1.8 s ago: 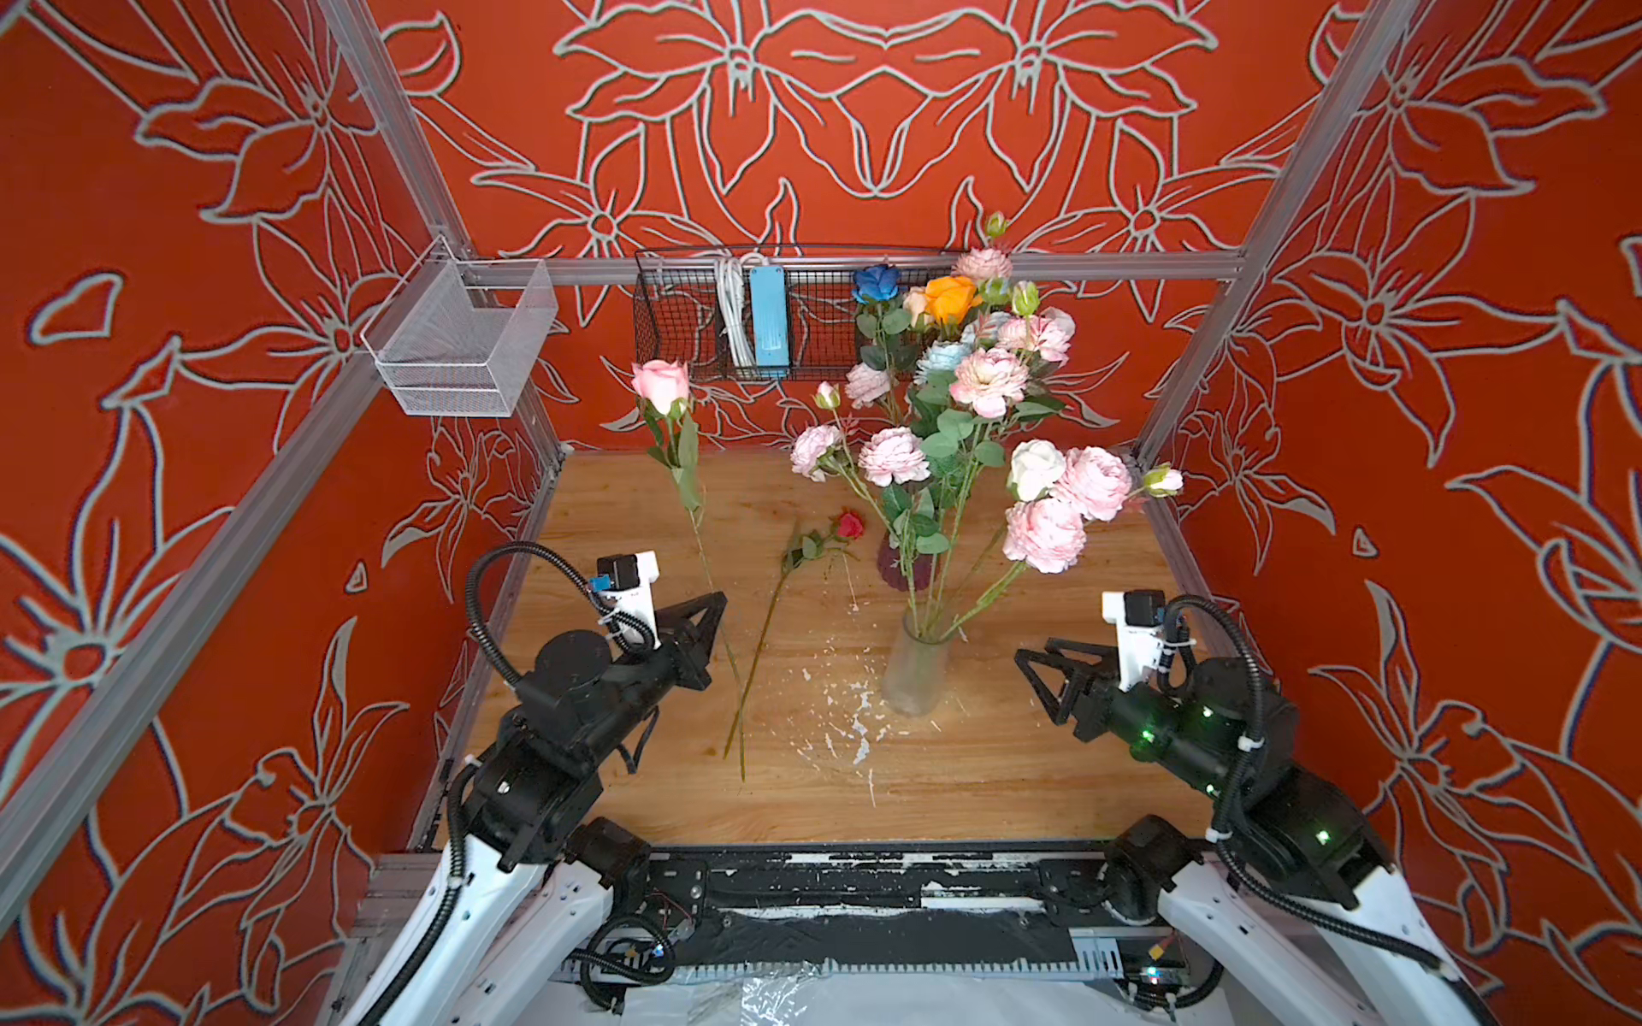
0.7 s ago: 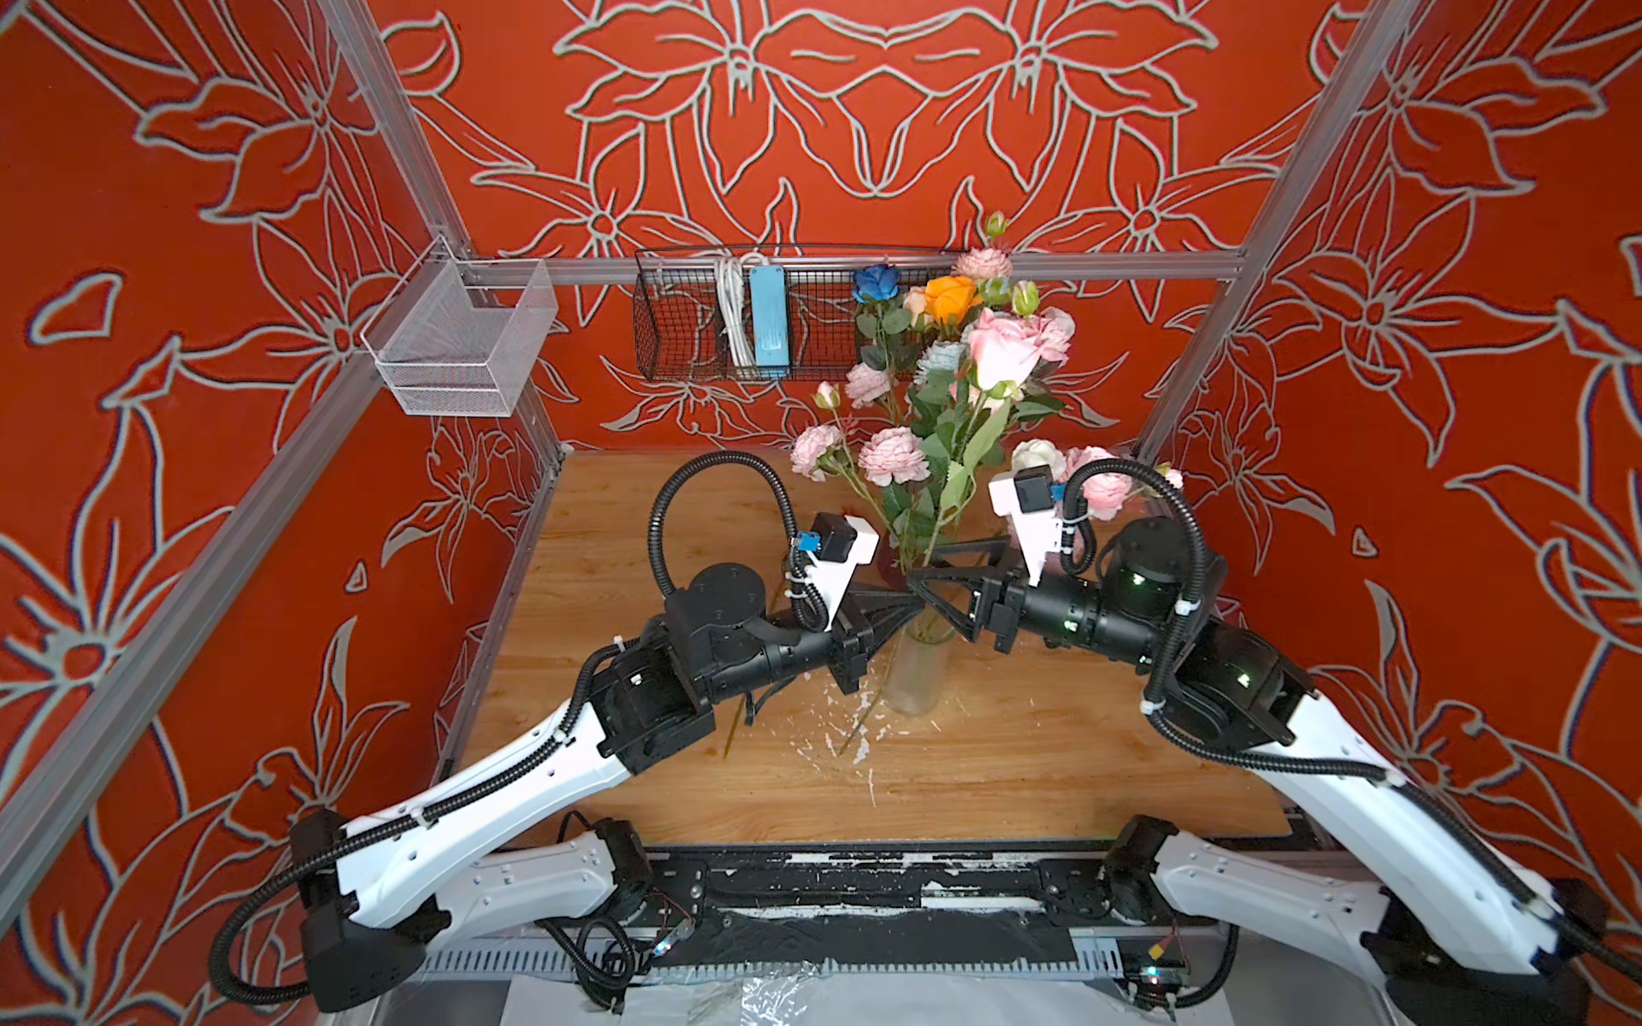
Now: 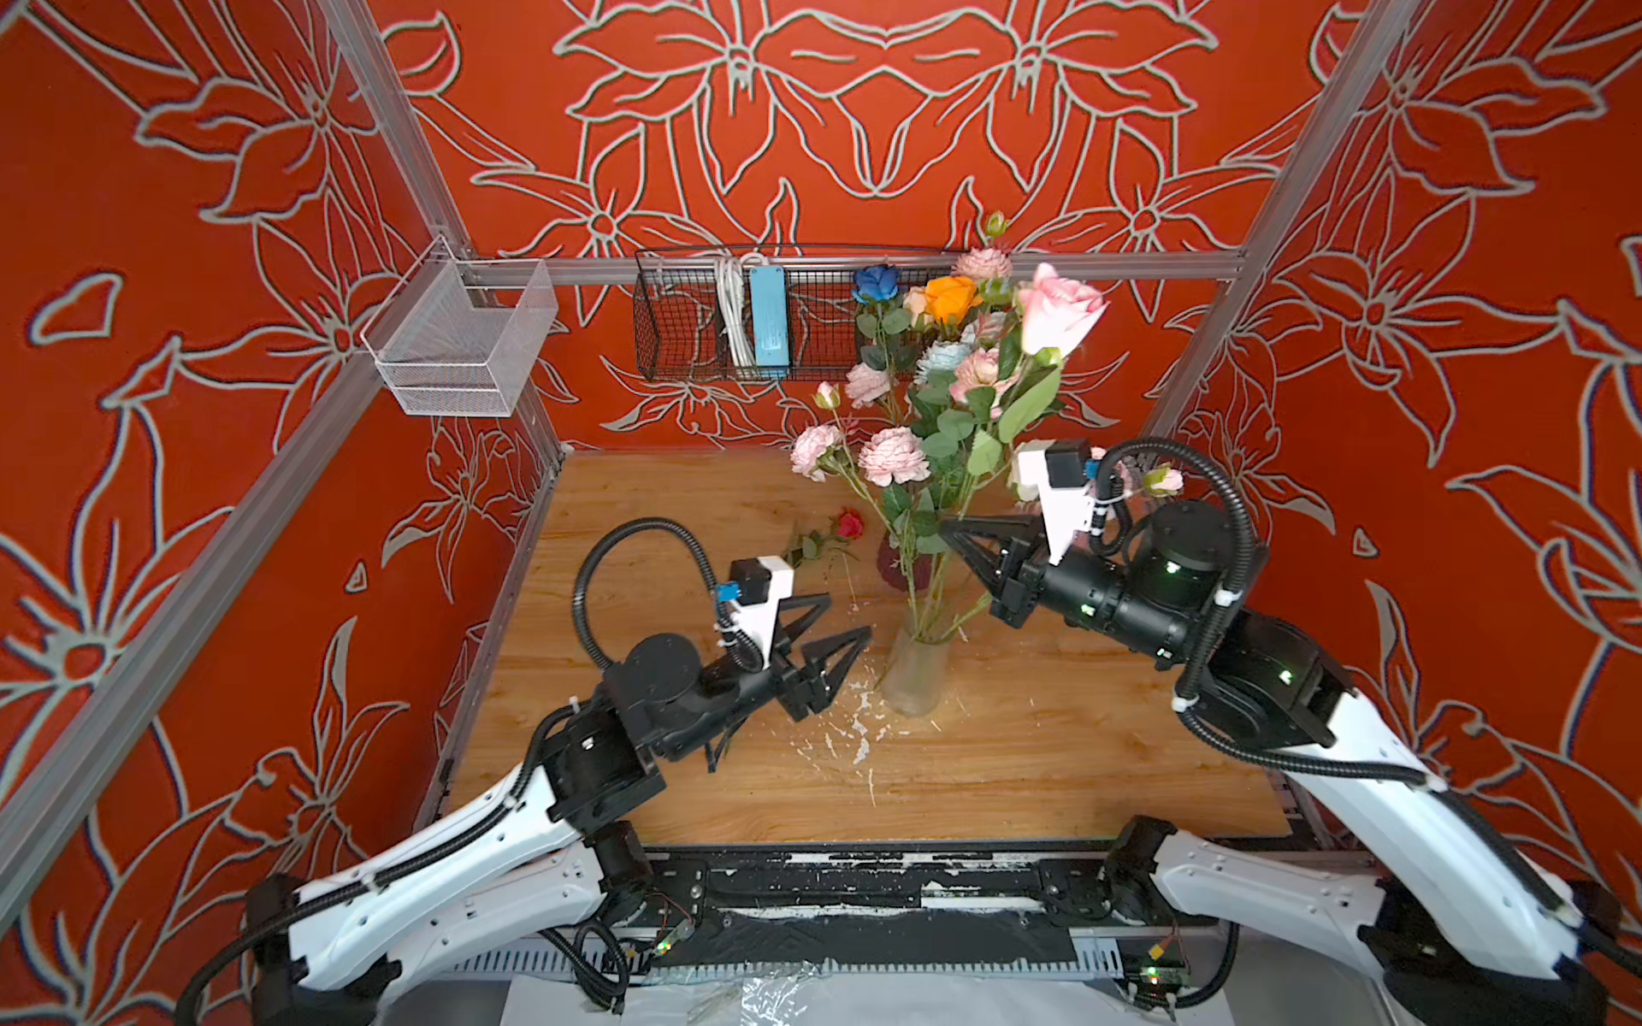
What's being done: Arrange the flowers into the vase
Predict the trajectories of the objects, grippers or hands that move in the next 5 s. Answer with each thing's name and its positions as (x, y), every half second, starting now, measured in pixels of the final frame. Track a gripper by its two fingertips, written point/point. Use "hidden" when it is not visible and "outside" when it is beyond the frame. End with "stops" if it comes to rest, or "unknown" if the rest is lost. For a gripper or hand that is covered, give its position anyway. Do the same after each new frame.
pink rose with long stem: (1006, 436) (1050, 395) (974, 443) (930, 489) (914, 516) stops
robot's left gripper: (833, 600)/(869, 633) (754, 604)/(795, 630) (756, 608)/(798, 632) (753, 618)/(795, 640) (746, 627)/(799, 640) (718, 702)/(760, 693) (711, 748)/(734, 742) (738, 724)/(740, 723) (754, 727)/(756, 727) (742, 722)/(777, 717) (743, 610)/(768, 606)
robot's right gripper: (944, 528)/(946, 526) (977, 469)/(979, 467) (933, 515)/(935, 513) (917, 555)/(921, 554) (934, 559)/(962, 544) (982, 589)/(1007, 570) (1036, 634)/(1062, 620) (1075, 631)/(1104, 623) (1062, 625)/(1092, 619) stops

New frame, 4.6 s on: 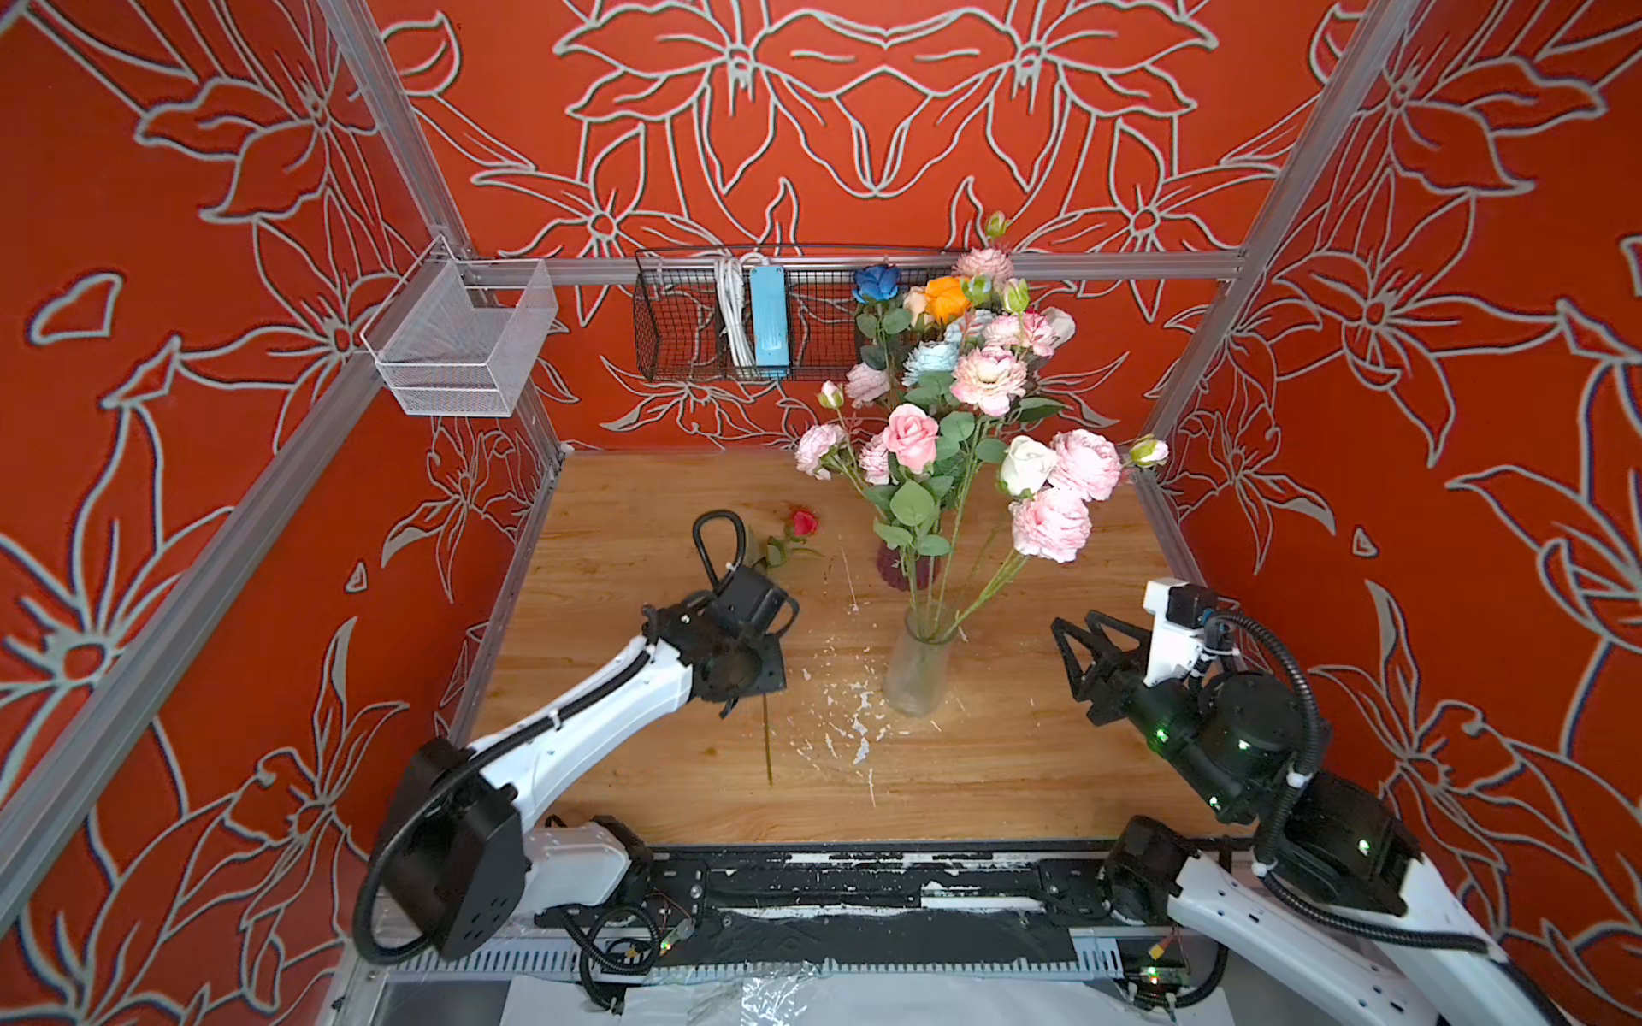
red rose with long stem: (772, 603) (773, 603) (774, 587) (770, 507) (765, 426) (870, 394) (978, 425) (989, 444) (980, 495) (1003, 554) (972, 562)
robot's left gripper: (742, 679)/(778, 672) (747, 606)/(769, 603) (760, 601)/(761, 601) (757, 569)/(758, 569) (770, 493)/(772, 493) (874, 454)/(876, 455) (936, 442)/(937, 443) (944, 469)/(946, 470) (944, 521)/(945, 523) (955, 561)/(961, 567) (924, 578)/(956, 604)
robot's right gripper: (1053, 622)/(1084, 615) (1050, 624)/(1082, 618) (1048, 629)/(1081, 623) (1047, 631)/(1080, 626) (1023, 683)/(1057, 684) (1022, 683)/(1054, 688) (1017, 677)/(1048, 682) stops

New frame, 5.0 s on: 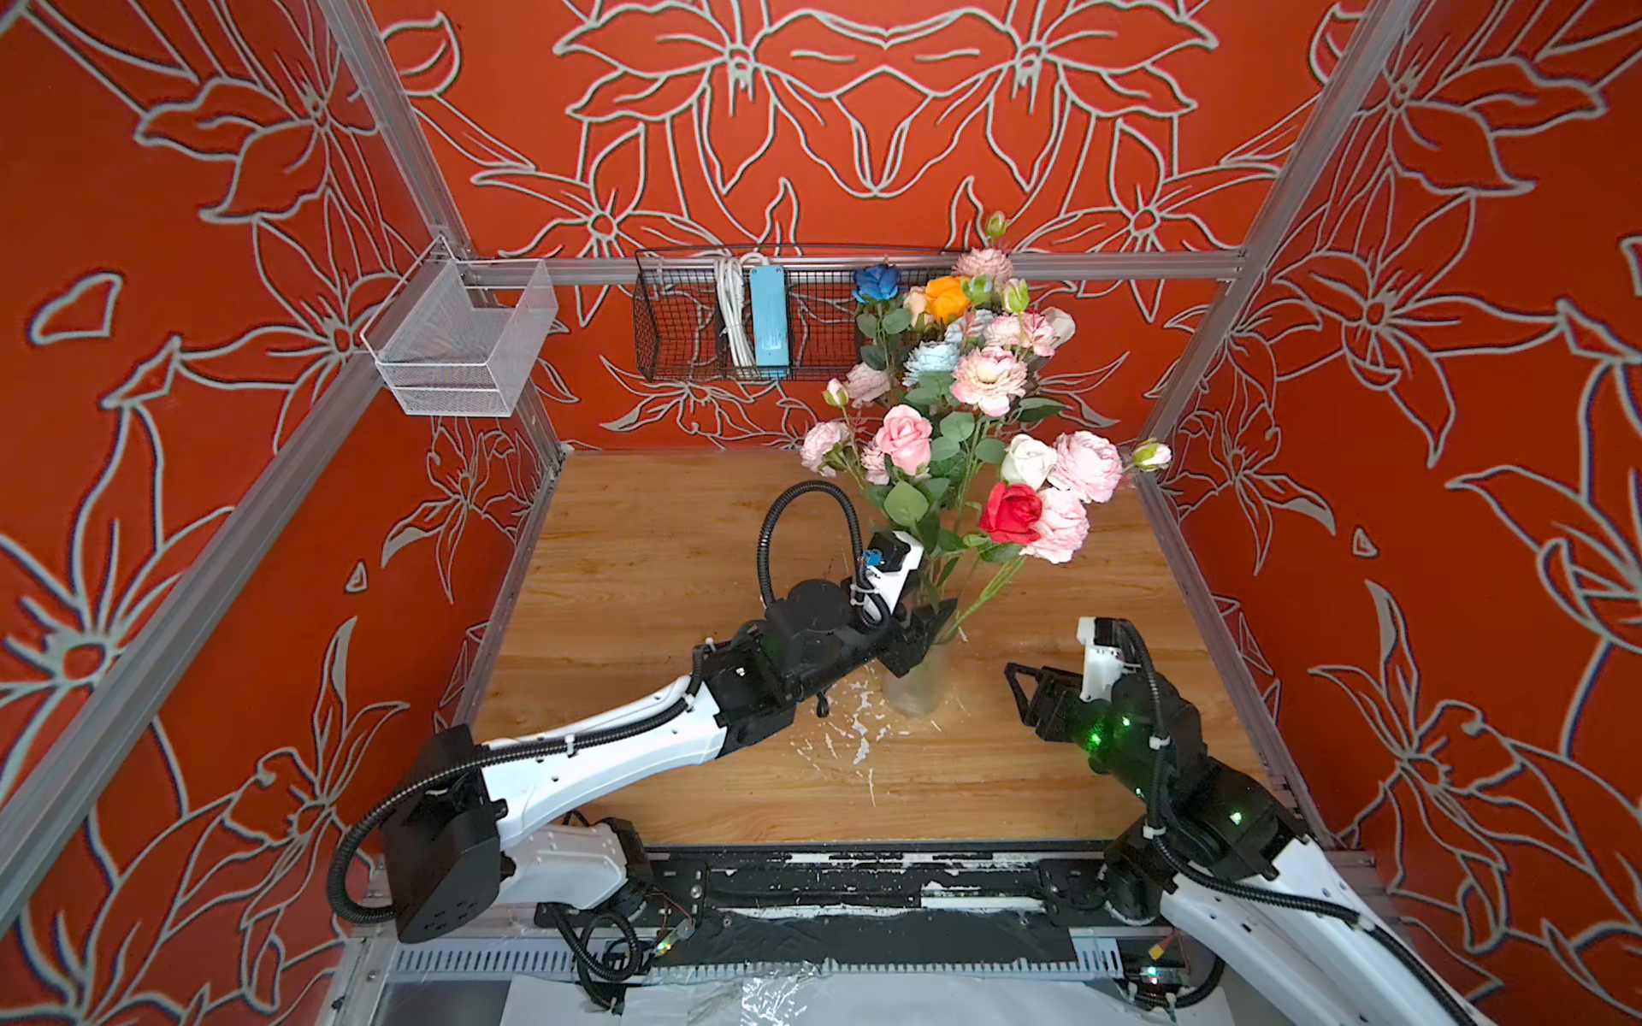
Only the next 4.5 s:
pink rose with long stem: (908, 518) (908, 518) (908, 518) (898, 507) (879, 487) (865, 472) stops
red rose with long stem: (972, 562) (974, 562) (975, 562) (960, 551) (925, 534) (891, 526) stops
clear glass vase: (919, 662) (919, 662) (919, 662) (909, 652) (887, 634) (867, 621) stops
pale pink peony spray: (1047, 513) (1047, 513) (1047, 513) (1035, 507) (1004, 502) (973, 505) stops
robot's left gripper: (924, 578)/(956, 604) (857, 591)/(896, 625) (757, 696)/(799, 698) (748, 690)/(790, 687) (743, 685)/(785, 682) (737, 684)/(780, 682) (672, 643)/(742, 636) (622, 638)/(692, 630) (620, 633)/(680, 623) (633, 607)/(692, 601)
robot's right gripper: (1009, 667)/(1041, 671) (1000, 670)/(1034, 672) (958, 713)/(989, 716) (940, 702)/(970, 705) (911, 661)/(941, 663) (902, 646)/(931, 647) (986, 624)/(1045, 630) (1053, 593)/(1129, 596) (1041, 612)/(1105, 613) (1041, 598)/(1104, 601)

